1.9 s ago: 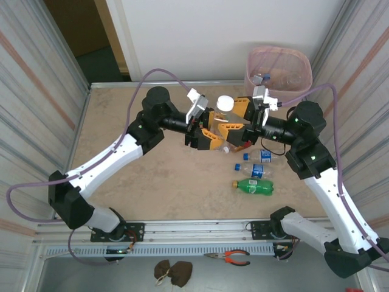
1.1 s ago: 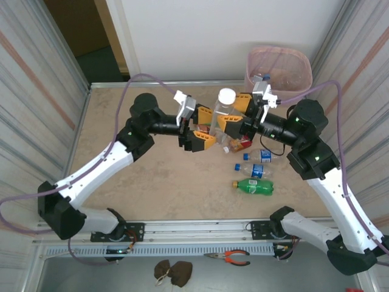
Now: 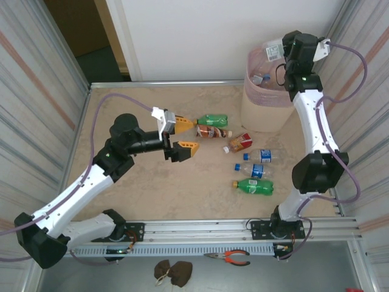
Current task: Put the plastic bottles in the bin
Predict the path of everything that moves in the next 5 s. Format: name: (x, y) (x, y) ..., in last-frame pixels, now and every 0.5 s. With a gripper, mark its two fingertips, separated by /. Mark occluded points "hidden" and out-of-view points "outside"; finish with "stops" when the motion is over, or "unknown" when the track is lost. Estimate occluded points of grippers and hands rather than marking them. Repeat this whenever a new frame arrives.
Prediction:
clear bottle with white cap: (279, 50) (272, 58) (271, 62) (270, 67) (269, 72) stops
robot's left gripper: (193, 126)/(198, 146) (190, 127)/(195, 147) (189, 128)/(195, 147) (189, 128)/(195, 146) (189, 131)/(198, 145) (193, 129)/(201, 141) (202, 122)/(209, 133) (204, 126)/(211, 135) (204, 125)/(211, 134) (205, 132)/(212, 141) (206, 134)/(213, 143)
robot's right gripper: (294, 37)/(298, 53) (286, 50)/(285, 65) (285, 58)/(283, 76) (293, 41)/(292, 59) (277, 45)/(284, 57) (278, 64)/(288, 73) (285, 74)/(297, 83) (284, 83)/(295, 92) (285, 86)/(296, 95) (284, 88)/(296, 97) (285, 89)/(297, 98)

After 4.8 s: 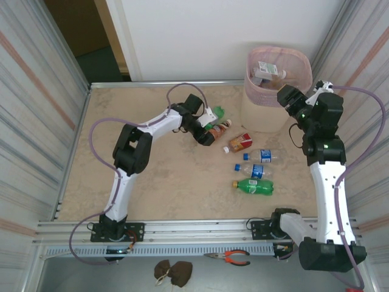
brown-labelled bottle: (216, 131) (217, 129) (218, 128) (217, 121) (216, 114) (219, 118) (223, 118) (241, 103) (271, 68) (279, 61) (280, 66)
robot's left gripper: (205, 134)/(212, 143) (207, 136)/(214, 145) (207, 136)/(213, 143) (207, 127)/(213, 135) (204, 123)/(209, 134) (209, 127)/(213, 139) (210, 128)/(214, 141) (207, 127)/(212, 143) (202, 129)/(208, 146) (200, 130)/(206, 147) (198, 129)/(205, 144)
robot's right gripper: (284, 89)/(296, 98) (284, 90)/(296, 99) (285, 90)/(297, 99) (277, 91)/(289, 98) (253, 89)/(263, 92) (237, 93)/(242, 99) (237, 96)/(240, 99) (260, 82)/(263, 84) (294, 45)/(300, 48) (291, 37)/(298, 35) (277, 52)/(283, 48)

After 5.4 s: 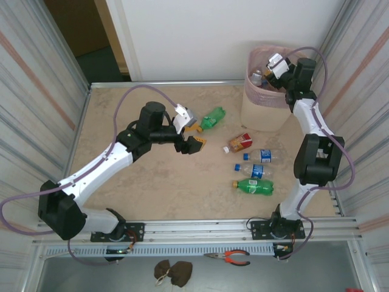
green bottle with yellow cap: (211, 119) (211, 119) (211, 119) (211, 119) (211, 119) (211, 119) (211, 118) (211, 118) (215, 112) (220, 105) (224, 102)
robot's left gripper: (199, 128)/(205, 143) (198, 126)/(205, 141) (198, 126)/(205, 141) (200, 129)/(208, 142) (201, 124)/(210, 134) (194, 123)/(204, 130) (198, 124)/(207, 131) (199, 126)/(204, 130) (200, 131)/(204, 134) (208, 119)/(211, 123) (215, 116)/(216, 120)
robot's right gripper: (268, 71)/(278, 62) (274, 66)/(288, 59) (289, 58)/(295, 59) (283, 71)/(288, 72) (286, 64)/(293, 65) (283, 84)/(290, 85) (283, 94)/(290, 96) (282, 96)/(289, 97) (275, 95)/(283, 96) (248, 93)/(258, 96) (236, 89)/(245, 94)

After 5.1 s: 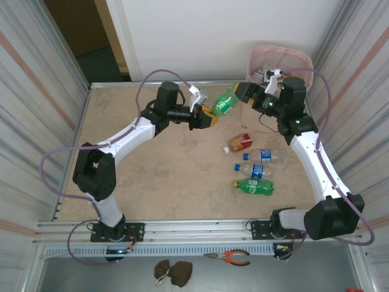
green bottle with yellow cap: (225, 102) (227, 105) (243, 89) (265, 61) (271, 48) (263, 55) (260, 63) (260, 66) (259, 68) stops
robot's left gripper: (216, 116)/(217, 121) (217, 118)/(219, 123) (212, 114)/(214, 123) (206, 116)/(210, 126) (204, 118)/(208, 127) (203, 119)/(207, 128) (202, 121)/(206, 130) (200, 123)/(204, 132) (199, 124)/(204, 132) (198, 126)/(202, 135) (198, 127)/(202, 136)
robot's right gripper: (235, 88)/(244, 94) (233, 87)/(239, 91) (250, 74)/(256, 79) (277, 41)/(286, 46) (277, 32)/(289, 33) (259, 46)/(270, 44) (255, 51)/(268, 49) (263, 39)/(268, 38) (258, 53)/(262, 53) (257, 57)/(261, 57) (259, 61)/(268, 61)

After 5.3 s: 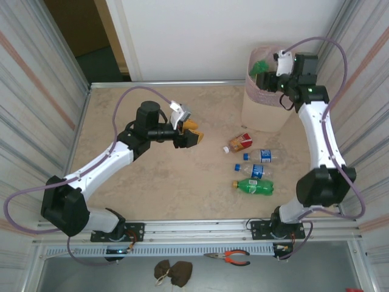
green bottle with yellow cap: (254, 186) (254, 186) (254, 186) (254, 186) (254, 186) (255, 186) (248, 181) (246, 160) (258, 125) (270, 89) (277, 70)
robot's left gripper: (198, 128)/(203, 137) (195, 134)/(199, 143) (186, 145)/(192, 153) (184, 148)/(190, 156) (183, 150)/(189, 158) (184, 151)/(190, 158) (183, 150)/(189, 158) (181, 148)/(187, 156) (184, 140)/(191, 146) (186, 130)/(193, 136) (186, 128)/(193, 134)
robot's right gripper: (258, 77)/(269, 76) (236, 134)/(246, 124) (229, 182)/(231, 167) (231, 192)/(232, 177) (231, 192)/(232, 181) (232, 188)/(232, 181) (225, 181)/(227, 176) (224, 140)/(229, 137) (252, 83)/(258, 84) (293, 45)/(298, 49) (289, 55)/(293, 59)

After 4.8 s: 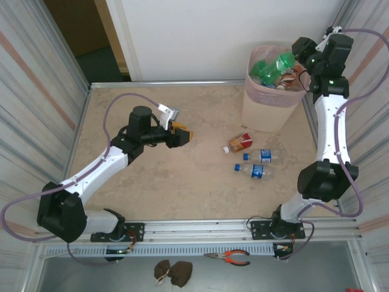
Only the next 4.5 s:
green bottle with yellow cap: (258, 71) (261, 68) (263, 67) (266, 68) stops
green bottle with yellow cap: (278, 68) (275, 75) (272, 80) (269, 82) (270, 83) (270, 84) hidden hidden hidden (271, 83)
robot's left gripper: (186, 129)/(193, 134) (186, 128)/(193, 134) (185, 128)/(192, 133) (185, 128)/(192, 133) (185, 127)/(191, 133) (184, 127)/(191, 132) (183, 125)/(190, 131) (178, 123)/(187, 128) (172, 126)/(181, 130) (169, 124)/(178, 129)
robot's right gripper: (298, 43)/(303, 47) (282, 66)/(285, 70) (285, 68)/(293, 77) (276, 63)/(283, 68) (263, 72)/(268, 76) (267, 69)/(274, 73) (247, 89)/(257, 89) (221, 143)/(225, 131) (222, 152)/(221, 136) (224, 155)/(223, 141)

